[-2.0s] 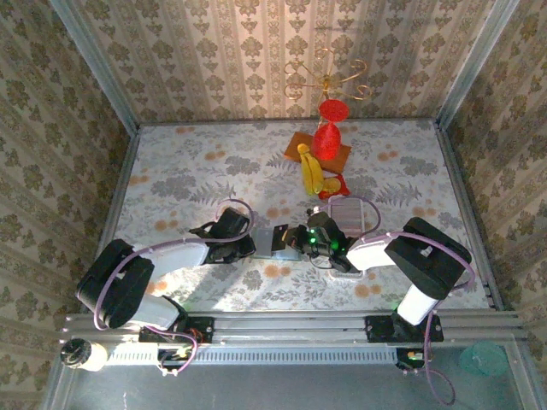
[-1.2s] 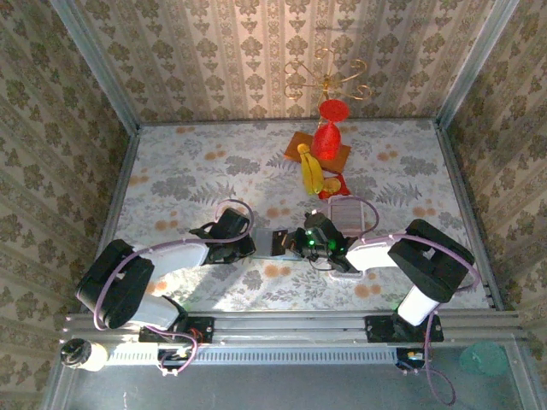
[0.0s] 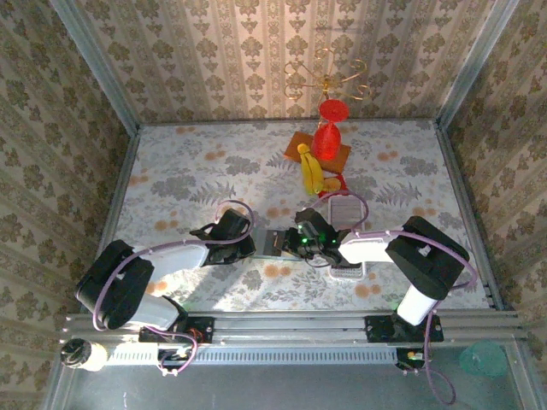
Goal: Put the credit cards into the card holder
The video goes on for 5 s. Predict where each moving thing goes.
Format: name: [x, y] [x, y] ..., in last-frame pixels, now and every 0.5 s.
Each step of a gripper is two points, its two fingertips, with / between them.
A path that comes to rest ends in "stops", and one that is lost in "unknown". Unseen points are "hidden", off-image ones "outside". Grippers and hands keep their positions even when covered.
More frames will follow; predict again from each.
robot's right gripper: [278, 244]/[284, 246] [272, 243]/[276, 244] [278, 241]/[280, 241] [280, 244]/[280, 244] [275, 240]/[276, 240] [280, 240]/[280, 240] [276, 243]/[276, 243] [274, 245]/[277, 244] [284, 242]/[292, 241] [277, 243]/[289, 242] [264, 240]/[275, 240]

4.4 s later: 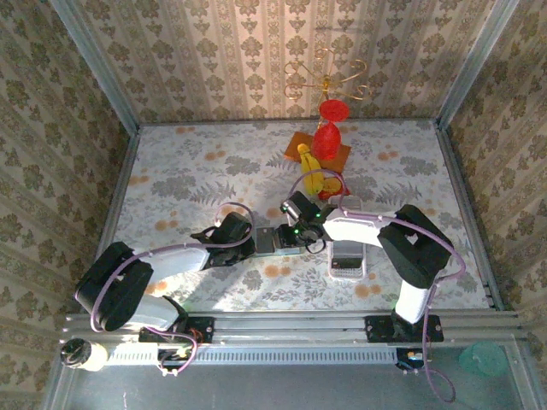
robot's left gripper: [251, 248]/[252, 248] [251, 249]/[252, 248] [251, 248]/[252, 248] [237, 258]/[245, 254] [218, 262]/[226, 256] [218, 266]/[229, 259] [231, 256]/[241, 250] [235, 255]/[242, 250] [241, 250]/[247, 246] stops
robot's right gripper: [279, 243]/[290, 242] [268, 241]/[279, 241] [257, 238]/[267, 239] [252, 239]/[262, 240] [229, 230]/[238, 232] [270, 235]/[285, 233] [283, 246]/[298, 243] [283, 246]/[298, 243] [283, 245]/[297, 242] stops

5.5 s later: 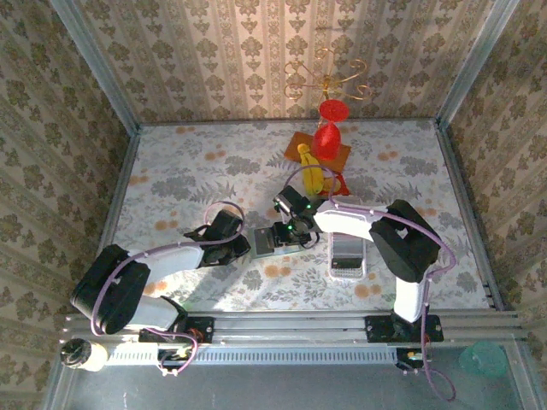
robot's left gripper: [242, 250]/[247, 247] [243, 250]/[246, 247] [244, 248]/[246, 247] [240, 249]/[243, 247] [217, 251]/[223, 247] [217, 256]/[225, 251] [235, 250]/[242, 246] [241, 249]/[246, 247] stops
robot's right gripper: [274, 244]/[288, 243] [265, 241]/[279, 241] [258, 241]/[270, 242] [249, 242]/[261, 243] [236, 240]/[247, 241] [260, 233]/[274, 232] [280, 239]/[294, 236] [279, 243]/[294, 240] [270, 241]/[285, 240] [263, 239]/[277, 239] [255, 236]/[269, 237]

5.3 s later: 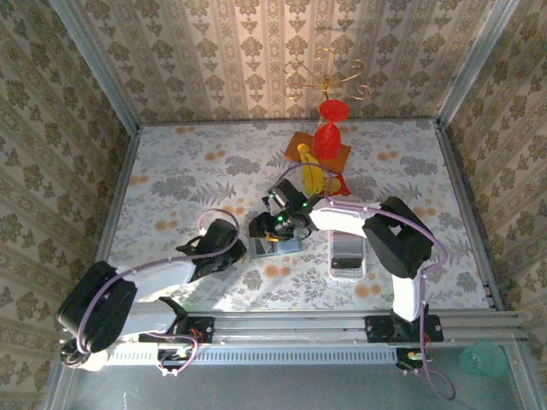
robot's left gripper: [241, 248]/[242, 247] [222, 247]/[227, 243] [220, 245]/[232, 238] [244, 236]/[257, 230] [243, 240]/[256, 234] [247, 239]/[254, 235] [248, 239]/[253, 236] [250, 239]/[253, 237] [251, 241]/[253, 239] [254, 240]/[257, 238] [254, 238]/[259, 236]
robot's right gripper: [252, 237]/[265, 239] [240, 238]/[253, 240] [275, 204]/[286, 199] [343, 258]/[345, 232] [350, 263]/[347, 236] [345, 263]/[341, 241] [343, 255]/[341, 246] [346, 254]/[345, 248] [348, 254]/[347, 249] [350, 253]/[349, 249] [345, 247]/[345, 247]

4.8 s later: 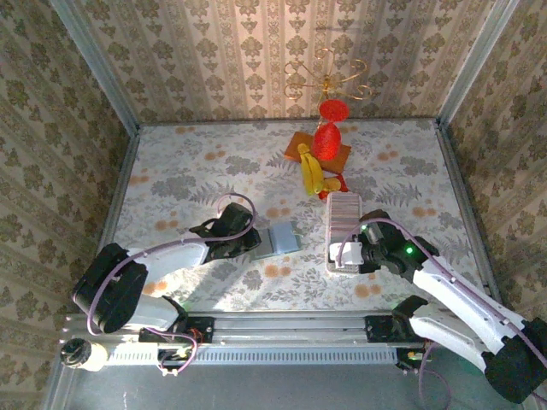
black credit card: hidden hidden [290, 230] [282, 231] [278, 235] [278, 235] [277, 235] [276, 236] [277, 237] [280, 237] [284, 237]
robot's left gripper: [254, 239]/[258, 238] [250, 241]/[259, 237] [245, 243]/[258, 237] [246, 248]/[259, 242] [248, 248]/[260, 242] [249, 250]/[260, 244] [250, 250]/[259, 246] [251, 249]/[258, 247] [253, 248]/[260, 246] [255, 248]/[261, 245] [260, 247]/[265, 245]
robot's right gripper: [350, 252]/[350, 249] [324, 235]/[324, 235] [293, 229]/[293, 229] [286, 231]/[286, 231] [282, 234]/[282, 234] [282, 234]/[282, 234] [281, 235]/[281, 235] [280, 237]/[280, 237] [280, 239]/[280, 239] [276, 240]/[281, 241] [275, 238]/[289, 241]

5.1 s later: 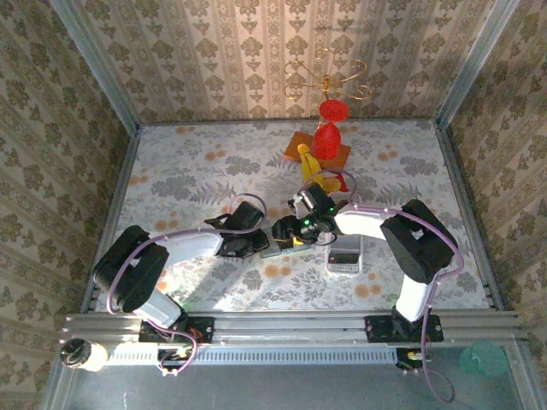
robot's right gripper: [275, 238]/[290, 241] [281, 238]/[295, 240] [288, 239]/[295, 240] [291, 241]/[291, 241] [293, 241]/[293, 241] [292, 242]/[292, 242] [289, 242]/[289, 242] [289, 243]/[289, 243] [287, 242]/[288, 242] [284, 242]/[296, 244] [291, 239]/[299, 239]

